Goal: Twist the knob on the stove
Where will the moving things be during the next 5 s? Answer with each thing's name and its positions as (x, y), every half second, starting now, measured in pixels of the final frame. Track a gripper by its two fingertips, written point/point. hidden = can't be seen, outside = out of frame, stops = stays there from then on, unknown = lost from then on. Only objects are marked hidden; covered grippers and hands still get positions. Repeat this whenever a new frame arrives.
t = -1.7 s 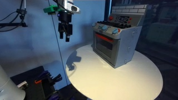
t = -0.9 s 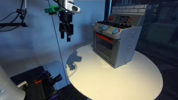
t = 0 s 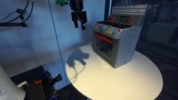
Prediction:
gripper: (83, 30)/(77, 28) (95, 24)/(88, 23) (104, 23)/(98, 21) (107, 25)/(101, 22) (107, 26)/(101, 22) (108, 27)/(103, 22) (112, 28)/(106, 23) (114, 29)/(109, 24) (114, 30)/(110, 24) stops

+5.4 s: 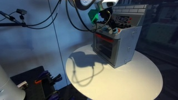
gripper: (114, 31)/(111, 26) (114, 31)/(111, 27) (114, 31)/(111, 27) (115, 31)/(112, 27) (115, 31)/(112, 28) (115, 31)/(112, 28) (115, 31)/(113, 28) (116, 31)/(113, 28) (116, 30)/(115, 30) stops

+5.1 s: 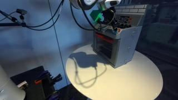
gripper: (116, 30)/(115, 30) (116, 30)/(115, 30) (116, 30)/(115, 30) (116, 30)/(115, 30) (116, 30)/(115, 30) (116, 30)/(114, 30) (117, 30)/(114, 31) (120, 30)/(111, 30) (112, 31)/(102, 30) (101, 31)/(92, 29) (89, 29)/(83, 26)

